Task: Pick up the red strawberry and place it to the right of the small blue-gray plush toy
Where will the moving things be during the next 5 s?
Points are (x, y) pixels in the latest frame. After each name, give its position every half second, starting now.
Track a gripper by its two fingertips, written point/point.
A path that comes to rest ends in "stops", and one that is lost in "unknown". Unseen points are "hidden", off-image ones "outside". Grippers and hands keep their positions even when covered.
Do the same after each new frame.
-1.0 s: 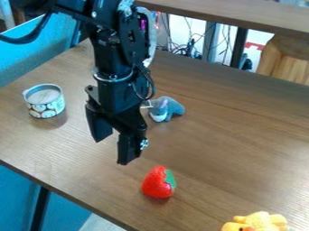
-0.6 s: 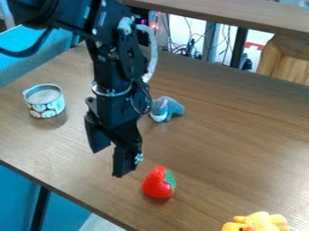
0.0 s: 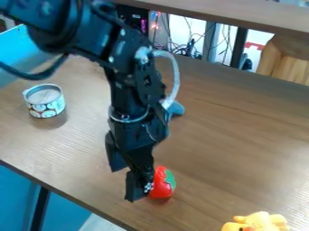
red strawberry: (159, 182) (160, 183) (164, 189) (169, 163) (175, 138) (220, 124) (236, 123) (217, 120) (206, 121) (201, 122) (200, 122)
black robot gripper: (115, 170)/(131, 199) (135, 174)/(149, 204) (144, 181)/(160, 212) (151, 161)/(172, 184) (157, 141)/(185, 157) (200, 129)/(231, 142) (215, 128)/(245, 140) (199, 124)/(226, 135) (187, 126)/(215, 135) (181, 124)/(214, 132) (184, 135)/(222, 147)

